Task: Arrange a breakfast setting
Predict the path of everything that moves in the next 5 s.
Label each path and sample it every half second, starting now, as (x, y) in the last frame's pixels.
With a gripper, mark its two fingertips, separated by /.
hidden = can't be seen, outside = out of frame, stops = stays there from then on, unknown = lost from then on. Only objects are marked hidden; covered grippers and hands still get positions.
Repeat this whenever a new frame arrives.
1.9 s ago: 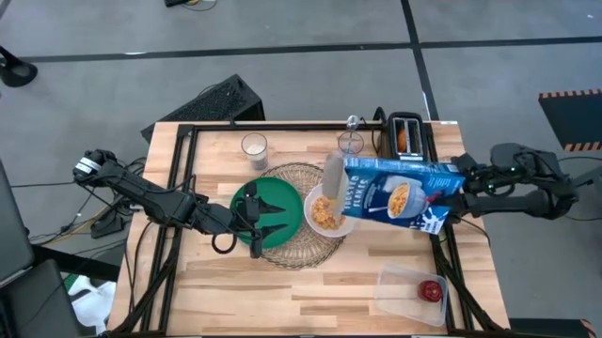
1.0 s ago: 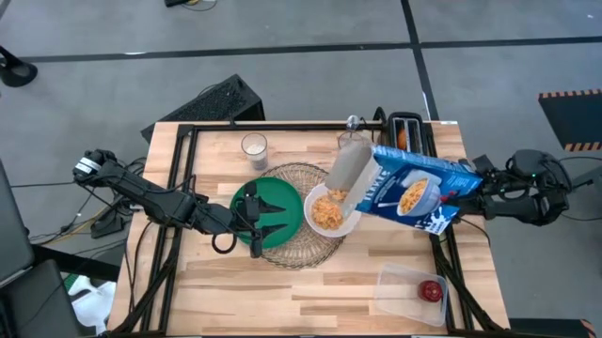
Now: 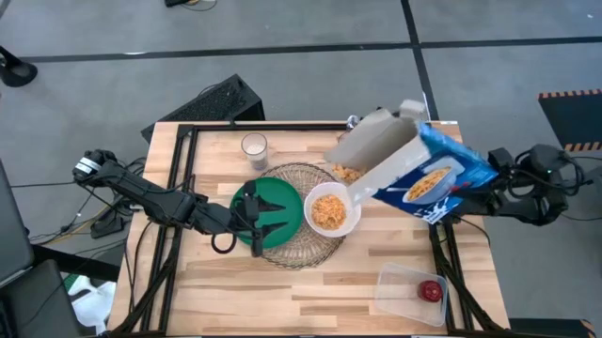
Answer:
blue cereal box: (414, 170) (403, 161) (382, 160) (355, 164) (334, 169) (310, 185) (301, 186) (288, 179) (281, 173) (272, 172) (252, 161)
robot's left gripper: (285, 208)/(288, 220) (286, 196)/(290, 209) (284, 189)/(289, 201) (287, 187)/(293, 212) (287, 185)/(295, 214) (289, 182)/(295, 213) (291, 195)/(293, 228) (288, 182)/(294, 213) (289, 187)/(293, 204) (278, 184)/(283, 200) (258, 176)/(264, 192)
robot's right gripper: (451, 191)/(440, 173) (439, 186)/(428, 167) (411, 188)/(403, 167) (387, 190)/(380, 168) (368, 191)/(362, 170) (347, 202)/(340, 180) (337, 199)/(331, 177) (324, 197)/(319, 175) (323, 202)/(315, 176) (323, 200)/(316, 174) (336, 192)/(333, 166)

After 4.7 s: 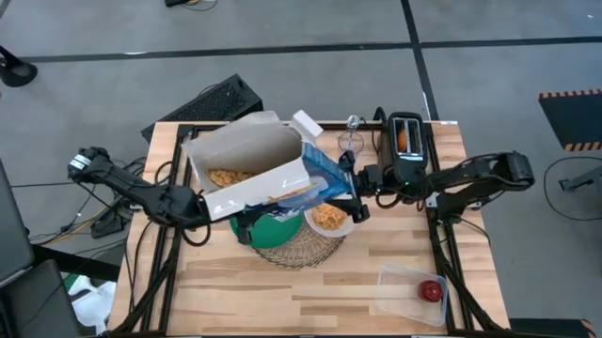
blue cereal box: (266, 172) (243, 153) (219, 134) (201, 116) (200, 122) (199, 128) (198, 133) (198, 134) (200, 135) stops
robot's left gripper: (271, 183)/(276, 200) (251, 174)/(258, 189) (224, 156)/(235, 167) (205, 141)/(217, 148) (198, 142)/(211, 147) (200, 159)/(212, 162) (199, 163)/(211, 166) (198, 166)/(217, 171) (201, 173)/(221, 181) (208, 183)/(226, 194) (234, 207)/(244, 224)
robot's right gripper: (326, 199)/(321, 173) (344, 191)/(342, 165) (360, 211)/(354, 186) (354, 239)/(344, 214) (346, 247)/(336, 223) (348, 253)/(337, 228) stops

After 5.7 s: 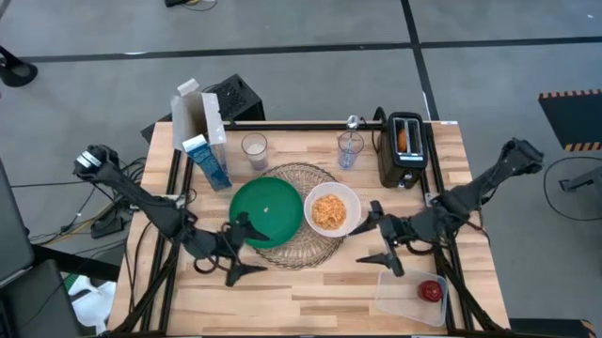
robot's left gripper: (271, 241)/(268, 268) (282, 251)/(278, 278) (275, 256)/(273, 284) (272, 252)/(272, 279) (272, 252)/(272, 279) (272, 252)/(272, 279) (272, 252)/(272, 279) (272, 252)/(272, 279) (272, 252)/(272, 279) (271, 252)/(272, 279) (279, 253)/(280, 280)
robot's right gripper: (357, 261)/(350, 236) (376, 276)/(376, 251) (416, 286)/(429, 266) (428, 292)/(444, 274) (426, 297)/(441, 279) (425, 299)/(439, 283) (423, 300)/(436, 283) (422, 300)/(432, 284) (407, 297)/(416, 279) (374, 282)/(379, 262) (339, 238)/(344, 218)

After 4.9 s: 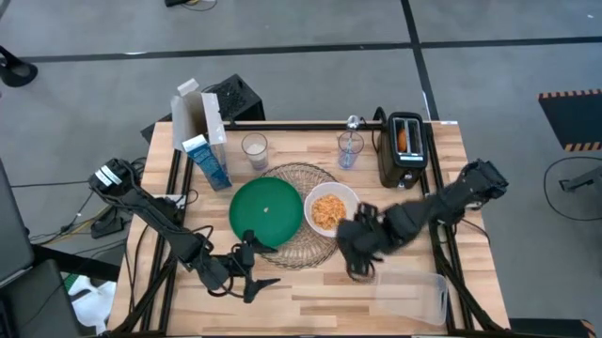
robot's left gripper: (278, 252)/(280, 279) (274, 252)/(274, 280) (260, 235)/(261, 260) (263, 236)/(262, 261) (262, 237)/(261, 262) (262, 237)/(261, 262) (262, 237)/(260, 262) (262, 237)/(261, 262) (262, 237)/(261, 261) (263, 232)/(263, 256) (263, 232)/(263, 256)
robot's right gripper: (347, 250)/(351, 230) (324, 198)/(329, 180) (310, 162)/(317, 145) (295, 164)/(301, 150) (304, 182)/(309, 169) (303, 185)/(308, 170) (302, 182)/(308, 167) (307, 174)/(312, 157) (347, 157)/(358, 140) (390, 141)/(408, 133) (393, 141)/(409, 136)

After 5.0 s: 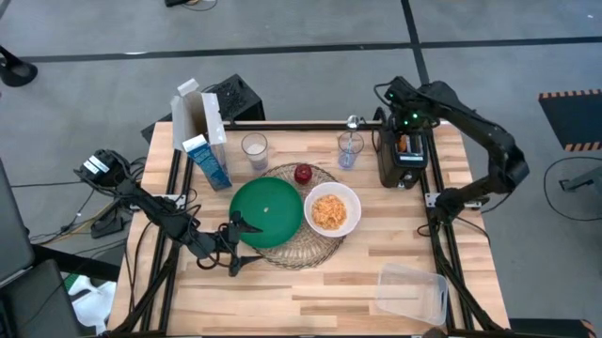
bagel half: (402, 142) (402, 142) (402, 142) (402, 142) (402, 142) (402, 139) (401, 133) (401, 126) (366, 143) (323, 166) (287, 185)
robot's left gripper: (263, 232)/(263, 256) (263, 232)/(263, 256) (263, 232)/(263, 256) (263, 232)/(263, 256) (262, 232)/(263, 256) (262, 232)/(263, 256) (262, 232)/(263, 256) (262, 232)/(263, 256) (262, 233)/(262, 257) (256, 235)/(251, 261) (246, 243)/(235, 269)
robot's right gripper: (393, 141)/(409, 136) (396, 141)/(412, 136) (399, 140)/(410, 136) (399, 144)/(409, 141) (398, 143)/(407, 140) (401, 142)/(404, 141) (402, 140)/(405, 139) (405, 126)/(408, 125) (380, 122)/(382, 121) (335, 148)/(336, 145) (295, 192)/(296, 189)

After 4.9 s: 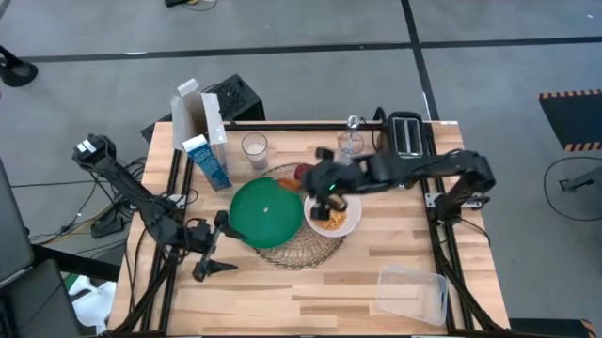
bagel half: (289, 184) (279, 191) (270, 198) (264, 203) stops
robot's left gripper: (248, 241)/(238, 267) (243, 243)/(231, 270) (244, 240)/(234, 267) (244, 240)/(234, 267) (244, 240)/(234, 267) (245, 240)/(236, 266) (251, 232)/(247, 257) (252, 233)/(248, 258) (252, 226)/(250, 251) (251, 225)/(250, 250) (253, 217)/(255, 241)
robot's right gripper: (301, 185)/(302, 181) (279, 212)/(279, 209) (271, 210)/(271, 207) (272, 210)/(272, 206) (272, 220)/(270, 209) (273, 226)/(272, 216) (311, 234)/(310, 223) (337, 204)/(338, 194) (358, 150)/(363, 143) (355, 132)/(360, 127) (353, 128)/(360, 120)

